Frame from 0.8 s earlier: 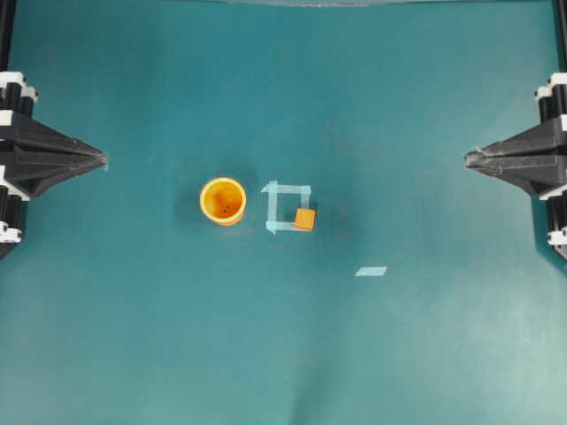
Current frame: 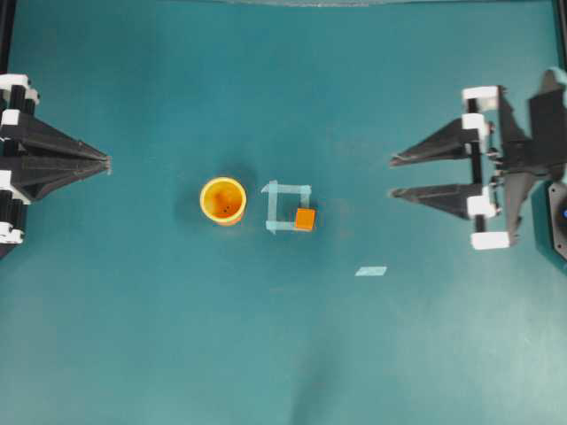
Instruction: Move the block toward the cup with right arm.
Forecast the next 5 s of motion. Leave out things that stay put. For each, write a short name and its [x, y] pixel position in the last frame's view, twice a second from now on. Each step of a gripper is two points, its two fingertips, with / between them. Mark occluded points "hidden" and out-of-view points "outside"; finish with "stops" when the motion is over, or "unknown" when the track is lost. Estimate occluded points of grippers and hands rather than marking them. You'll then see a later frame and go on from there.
small orange block: [305, 220] [305, 220] [305, 220] [306, 219] [303, 222] [289, 223] [241, 210] [228, 194] [216, 178] stops
robot's right gripper: [397, 211]/[393, 150] [334, 226]/[331, 164] [303, 240]/[302, 185] [299, 245]/[300, 195] [301, 254]/[303, 205] [284, 246]/[285, 207] [235, 235]/[236, 192] [204, 201]/[208, 158] [209, 202]/[213, 159] stops

